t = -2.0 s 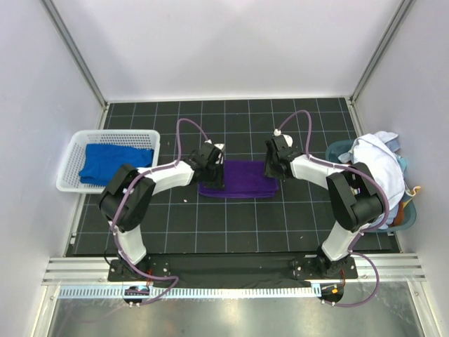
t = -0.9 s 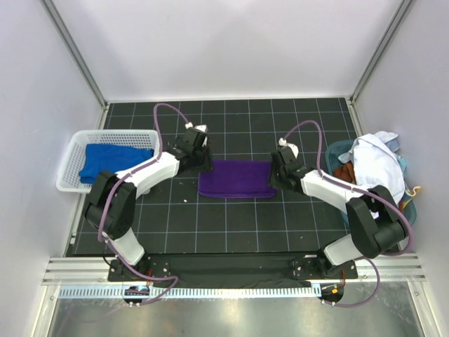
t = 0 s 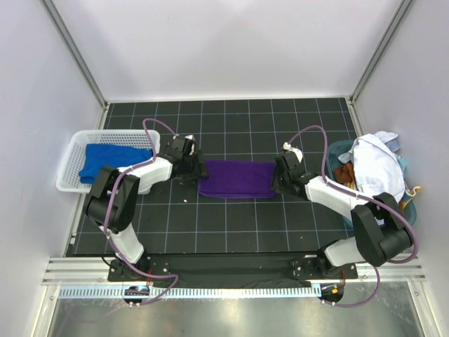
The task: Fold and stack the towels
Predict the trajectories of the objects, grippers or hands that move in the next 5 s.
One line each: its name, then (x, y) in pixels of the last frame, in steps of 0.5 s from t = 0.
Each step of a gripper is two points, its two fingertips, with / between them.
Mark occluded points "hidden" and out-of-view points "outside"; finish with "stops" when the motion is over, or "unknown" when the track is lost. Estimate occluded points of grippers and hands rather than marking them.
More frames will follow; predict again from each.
purple towel: (238, 178) (238, 178) (224, 184) (191, 182) (162, 171) (151, 166) (146, 163) (140, 161) (125, 161) (117, 161) (116, 161)
robot's left gripper: (198, 179)/(209, 177) (206, 175)/(212, 173) (198, 180)/(198, 180) (164, 162)/(164, 162) (128, 153)/(128, 153) (116, 147)/(116, 147) (113, 147)/(113, 147) (106, 149)/(106, 149) (99, 151)/(99, 151) (88, 157)/(92, 156) (84, 148)/(100, 140)
robot's right gripper: (270, 187)/(277, 188) (268, 180)/(275, 182) (263, 169)/(270, 170) (259, 166)/(267, 166) (258, 167)/(265, 168) stops

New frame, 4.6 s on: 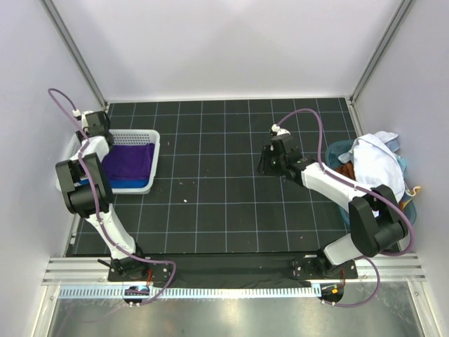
white towel: (377, 172) (377, 172) (377, 172) (377, 172) (377, 172) (377, 172) (377, 172) (377, 172) (377, 172) (375, 171) (350, 172)
robot's left gripper: (85, 156)/(93, 153) (95, 143)/(112, 134) (149, 152)/(173, 144) (185, 175)/(206, 179) (183, 180)/(204, 187) (183, 186)/(203, 193) (183, 188)/(203, 196) (183, 189)/(203, 197) (183, 189)/(203, 197) (183, 189)/(203, 197) (175, 185)/(197, 191)
robot's right gripper: (257, 170)/(265, 170) (258, 168)/(266, 169) (276, 163)/(285, 165) (350, 142)/(365, 152) (376, 150)/(387, 163) (376, 148)/(384, 161) (379, 143)/(387, 157) (376, 142)/(383, 156) (379, 147)/(379, 148) (384, 138)/(384, 138) (336, 114)/(336, 114)

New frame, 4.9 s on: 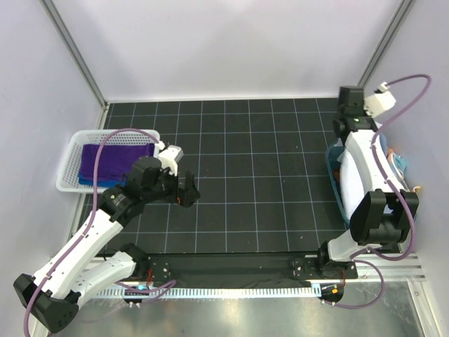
white towel: (358, 173) (281, 160) (247, 170) (247, 190) (247, 190) (247, 190) (247, 190) (245, 190) (237, 192) stops
robot's left gripper: (178, 186)/(199, 193) (159, 176)/(183, 175) (171, 180)/(192, 174) (205, 163)/(226, 160) (231, 147)/(250, 147) (242, 141)/(257, 141) (252, 143)/(261, 144) (244, 149)/(244, 149) (211, 145)/(211, 145) (205, 156)/(205, 156) (209, 156)/(209, 156)
robot's right gripper: (348, 119)/(348, 119) (247, 124)/(247, 124) (238, 210)/(238, 210) (257, 215)/(266, 216) (285, 161)/(294, 166) (280, 162)/(287, 166) (281, 161)/(283, 162) (279, 154)/(279, 155) (254, 148)/(266, 150) (246, 151)/(259, 155) (244, 157)/(246, 158)

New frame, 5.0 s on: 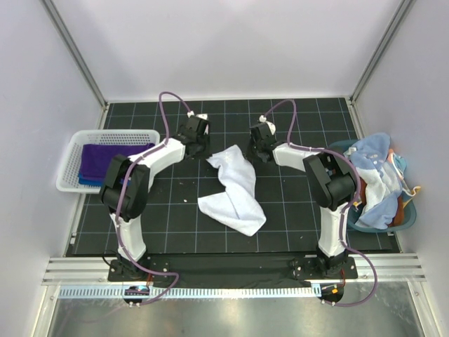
white towel: (234, 192) (234, 193) (231, 202) (229, 206) (229, 206) (232, 201) (238, 186) (241, 180) stops
robot's left gripper: (209, 156)/(209, 156) (220, 146)/(220, 146) (196, 192)/(196, 192) (190, 208)/(190, 208) (191, 207)/(191, 207) (196, 187)/(196, 187) (204, 140)/(204, 140) (203, 139)/(218, 135) (193, 178)/(205, 175) (186, 200)/(199, 197) (190, 207)/(201, 205)
robot's right gripper: (244, 157)/(246, 158) (249, 151)/(252, 152) (242, 159)/(250, 160) (220, 166)/(230, 164) (207, 187)/(219, 181) (221, 178)/(221, 178) (242, 144)/(243, 144) (264, 142)/(277, 145) (272, 151)/(287, 155) (271, 171)/(286, 176) (270, 191)/(285, 195)

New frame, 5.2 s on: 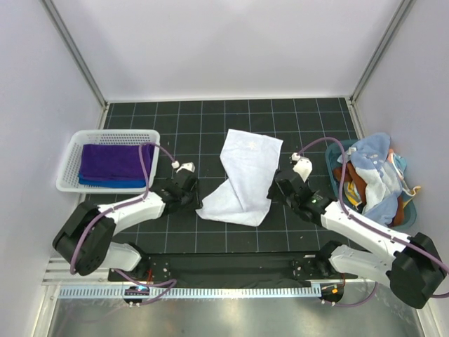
white towel: (244, 180) (242, 182) (237, 184) (237, 182) (242, 175) (243, 171) stops
robot's left gripper: (196, 205)/(202, 204) (196, 211)/(196, 211) (188, 225)/(188, 225) (195, 216)/(195, 216) (217, 166)/(217, 166) (221, 157)/(221, 157) (221, 158)/(221, 158) (220, 162)/(220, 162) (219, 162)/(219, 162) (221, 163)/(221, 163) (218, 166)/(218, 166)
robot's right gripper: (269, 190)/(285, 194) (262, 192)/(278, 195) (259, 169)/(274, 173) (258, 163)/(274, 166) (256, 174)/(273, 176) (244, 197)/(261, 196) (240, 213)/(255, 213) (234, 209)/(248, 211) (237, 208)/(250, 211) (243, 207)/(250, 209) (248, 208)/(249, 208)

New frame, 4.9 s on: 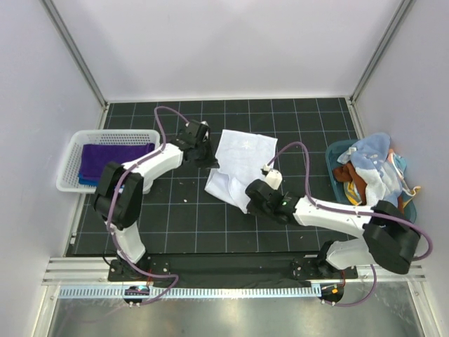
white towel: (243, 171) (241, 177) (240, 190) (240, 196) (240, 196) (240, 196) (240, 196) (240, 196) (240, 196) (240, 195) (238, 186)
robot's left gripper: (219, 166)/(219, 166) (210, 191)/(210, 191) (197, 221)/(197, 221) (191, 229)/(195, 228) (210, 159)/(221, 157) (218, 138)/(230, 139) (219, 140)/(227, 141) (223, 141)/(227, 142) (220, 138)/(228, 138) (223, 137)/(224, 137) (219, 131)/(219, 131)
robot's right gripper: (248, 207)/(248, 208) (256, 222)/(257, 222) (260, 244)/(261, 244) (263, 251)/(273, 251) (269, 180)/(280, 185) (276, 143)/(285, 147) (273, 142)/(282, 147) (275, 144)/(278, 145) (274, 142)/(276, 143) (273, 142)/(274, 142) (273, 136)/(273, 136)

